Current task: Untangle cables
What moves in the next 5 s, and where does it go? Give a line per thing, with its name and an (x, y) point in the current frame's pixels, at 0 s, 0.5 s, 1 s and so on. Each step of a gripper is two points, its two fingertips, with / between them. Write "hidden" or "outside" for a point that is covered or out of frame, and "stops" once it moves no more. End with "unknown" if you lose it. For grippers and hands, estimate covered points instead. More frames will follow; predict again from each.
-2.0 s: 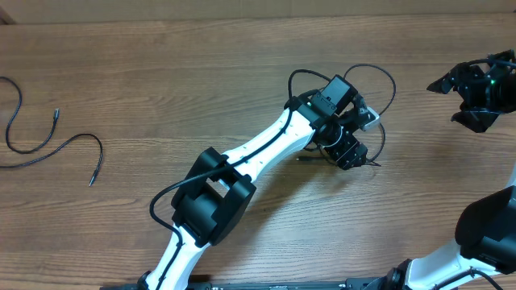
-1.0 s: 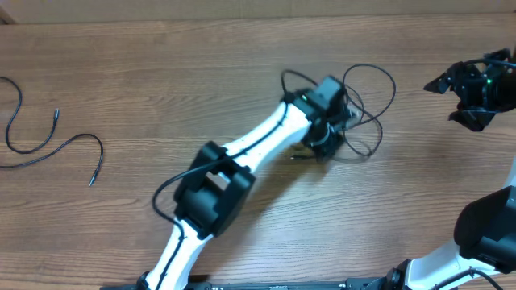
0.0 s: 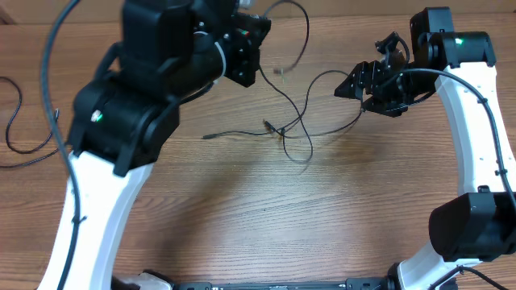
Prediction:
black cable with white tag: (289, 81) (262, 69) (241, 69) (225, 72) (100, 62) (88, 69) (96, 79) (100, 84) stops
plain black USB cable: (298, 114) (290, 115) (288, 124) (290, 133) stops
robot's left gripper: (266, 24)/(266, 24) outside outside outside outside outside outside (158, 30)/(200, 27) (259, 98)/(283, 111) (273, 130)/(289, 140) (274, 135)/(289, 143)
robot's right gripper: (338, 94)/(361, 106) (339, 94)/(362, 106) (324, 101)/(348, 113) (314, 122)/(336, 140) (318, 123)/(341, 139) (319, 127)/(343, 143) (319, 129)/(344, 143) (368, 106)/(390, 126) (381, 111)/(403, 130) stops

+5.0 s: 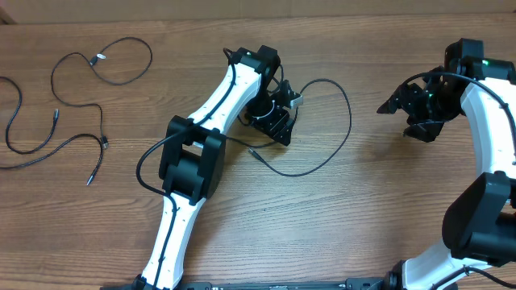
plain black USB cable: (290, 134) (290, 134) (293, 133) (282, 107) (205, 67) (81, 78) (59, 135) (95, 155) stops
robot's left gripper: (274, 135)/(289, 143) (282, 141)/(295, 150) (287, 148)/(287, 148) (266, 56)/(266, 56) outside outside outside/(9, 14) (21, 38)/(55, 14) (79, 53)/(124, 25) (82, 57)/(127, 29) (82, 57)/(127, 29)
robot's right gripper: (380, 112)/(403, 131) (380, 112)/(403, 131) (380, 112)/(403, 131) (380, 112)/(403, 131) (380, 112)/(402, 131) (380, 113)/(402, 132) (380, 113)/(402, 132) (369, 114)/(393, 130) (370, 99)/(409, 105) (385, 127)/(434, 127) (396, 127)/(450, 128)

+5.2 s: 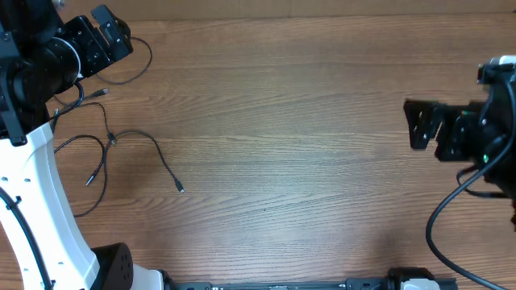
robot's left gripper: (82, 57)/(127, 29) (83, 57)/(127, 29) (83, 57)/(127, 29) (83, 57)/(127, 29) (83, 57)/(127, 29) (83, 57)/(127, 29) (75, 67)/(121, 39) (104, 79)/(159, 80) (138, 147)/(186, 154) (144, 167)/(188, 172) (144, 167)/(188, 173)
robot's right gripper: (407, 106)/(465, 106) (398, 104)/(455, 97) (368, 151)/(415, 140) (359, 164)/(402, 154) (357, 168)/(398, 158) stops

